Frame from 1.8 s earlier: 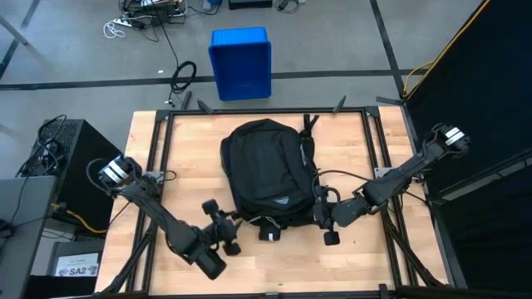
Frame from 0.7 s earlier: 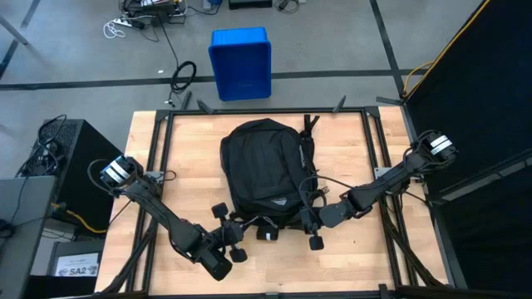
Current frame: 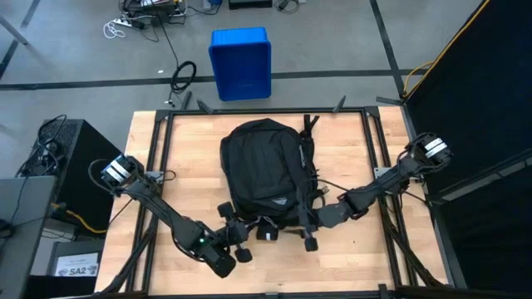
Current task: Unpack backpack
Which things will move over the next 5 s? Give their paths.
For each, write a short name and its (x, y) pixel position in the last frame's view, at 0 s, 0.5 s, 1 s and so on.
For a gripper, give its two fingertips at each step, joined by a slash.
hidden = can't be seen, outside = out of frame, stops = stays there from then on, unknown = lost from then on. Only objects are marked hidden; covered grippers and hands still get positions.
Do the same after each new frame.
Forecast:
robot's left gripper: (257, 221)/(257, 221) (272, 215)/(272, 215) (283, 213)/(283, 213) (283, 217)/(283, 217) (257, 225)/(257, 225) (233, 217)/(233, 217) (221, 209)/(221, 209) (219, 211)/(219, 211) (222, 212)/(222, 212) (243, 221)/(243, 221) (245, 227)/(245, 227)
robot's right gripper: (283, 232)/(281, 221) (280, 227)/(279, 215) (279, 226)/(278, 215) (280, 216)/(280, 214) (296, 210)/(296, 210) (314, 198)/(314, 198) (329, 183)/(329, 183) (329, 182)/(330, 178) (296, 210)/(295, 196) (267, 210)/(266, 194) (267, 194)/(267, 194)

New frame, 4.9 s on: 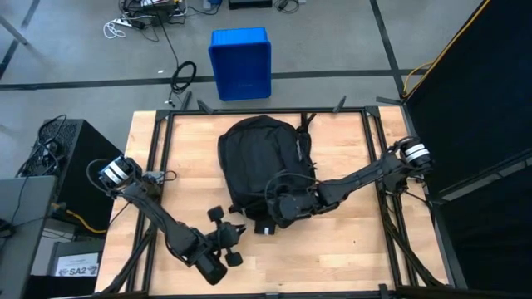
black backpack: (267, 169) (277, 176) (281, 179) (277, 177) (273, 176) (272, 177) (271, 177) (271, 178) (274, 179) (280, 180) (279, 181)
robot's left gripper: (246, 226)/(246, 226) (235, 219)/(235, 219) (213, 197)/(213, 197) (217, 197)/(221, 202) (248, 212)/(254, 224) (264, 200)/(268, 212) (267, 208)/(268, 209) (263, 224)/(263, 224) (260, 235)/(260, 235) (255, 243)/(255, 243) (251, 240)/(251, 240)
robot's right gripper: (265, 195)/(265, 193) (289, 206)/(289, 206) (294, 207)/(294, 207) (289, 200)/(289, 200) (276, 197)/(276, 197) (274, 199)/(274, 199) (273, 190)/(273, 190) (271, 156)/(271, 156) (279, 134)/(279, 134) (296, 108)/(296, 108) (293, 109)/(293, 109)

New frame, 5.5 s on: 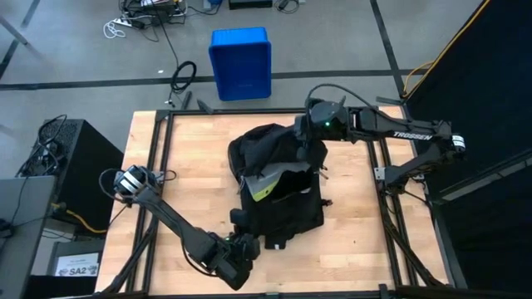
black backpack: (278, 181) (278, 181) (278, 180) (278, 178) (278, 178) (280, 178) (282, 177) (282, 176) (285, 175) (288, 174) (291, 174)
translucent pouch with yellow-green edge: (272, 170) (272, 170) (272, 169) (274, 168) (274, 169) (275, 169) (277, 168) (277, 167) (280, 166) (282, 165) (283, 164)
robot's left gripper: (260, 226)/(260, 231) (266, 197)/(267, 202) (270, 190)/(269, 199) (269, 189)/(268, 205) (269, 191)/(269, 207) (270, 190)/(271, 206) (272, 187)/(272, 202) (271, 190)/(272, 205) (268, 178)/(270, 191) (268, 176)/(270, 190) (275, 176)/(279, 190)
robot's right gripper: (286, 130)/(286, 130) (283, 139)/(283, 139) (282, 144)/(282, 144) (282, 150)/(282, 149) (292, 189)/(290, 181) (303, 226)/(300, 218) (299, 200)/(299, 196) (300, 205)/(300, 201) (300, 205)/(300, 201) (304, 213)/(303, 212) (303, 220)/(303, 220)

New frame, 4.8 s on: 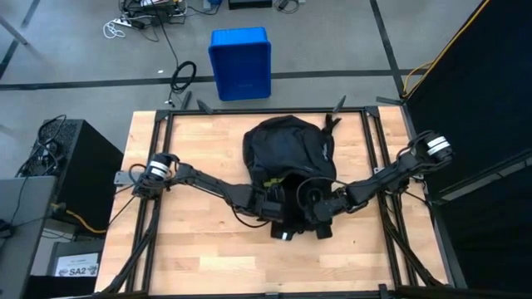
robot's left gripper: (271, 176)/(274, 191) (280, 176)/(284, 191) (270, 170)/(274, 184) (272, 173)/(272, 174) (280, 181)/(280, 182) (280, 200)/(280, 200) (282, 199)/(282, 207) (280, 170)/(283, 183) (273, 169)/(276, 182) (267, 163)/(272, 174) (270, 170)/(270, 170)
robot's right gripper: (303, 218)/(303, 218) (303, 220)/(303, 220) (302, 220)/(302, 220) (302, 220)/(302, 220) (299, 212)/(299, 211) (297, 206)/(297, 206) stops

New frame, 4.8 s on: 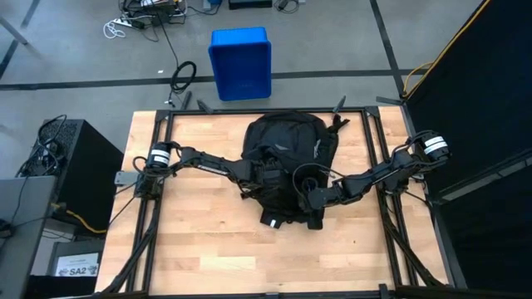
black backpack: (289, 168) (292, 169) (292, 168) (292, 167) (292, 167) (292, 167) (294, 167) (296, 167) (300, 172) (303, 175) (304, 177)
translucent pouch with yellow-green edge: hidden hidden (271, 184) (250, 191) (229, 198) (209, 205) stops
robot's left gripper: (269, 168)/(269, 169) (279, 178)/(279, 178) (278, 188)/(278, 188) (248, 211)/(248, 211) (215, 248)/(215, 248) (190, 223)/(191, 223) (206, 211)/(209, 214) (245, 215)/(252, 229) (289, 189)/(292, 203) (289, 174)/(294, 185) (291, 194)/(294, 206)

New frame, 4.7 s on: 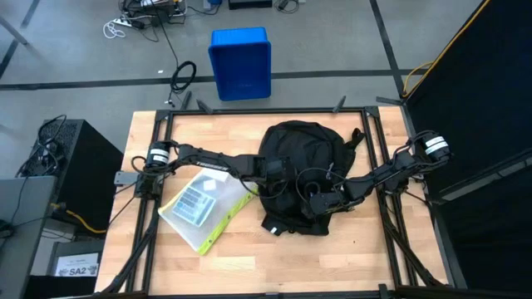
robot's left gripper: (291, 183)/(295, 194) (288, 185)/(293, 196) (284, 163)/(291, 173) (284, 158)/(290, 169) (289, 184)/(294, 195) (290, 189)/(295, 198) (291, 173)/(296, 180) (290, 171)/(295, 178) (291, 176)/(295, 184) (291, 175)/(295, 183) (288, 179)/(292, 187)
robot's right gripper: (300, 217)/(300, 217) (300, 217)/(300, 217) (301, 219)/(301, 219) (302, 220)/(302, 219) (302, 220)/(302, 219) (301, 220)/(301, 220) (302, 220)/(302, 220) (303, 221)/(303, 221) (310, 194)/(311, 190) (318, 187)/(318, 186) (304, 202)/(304, 201)

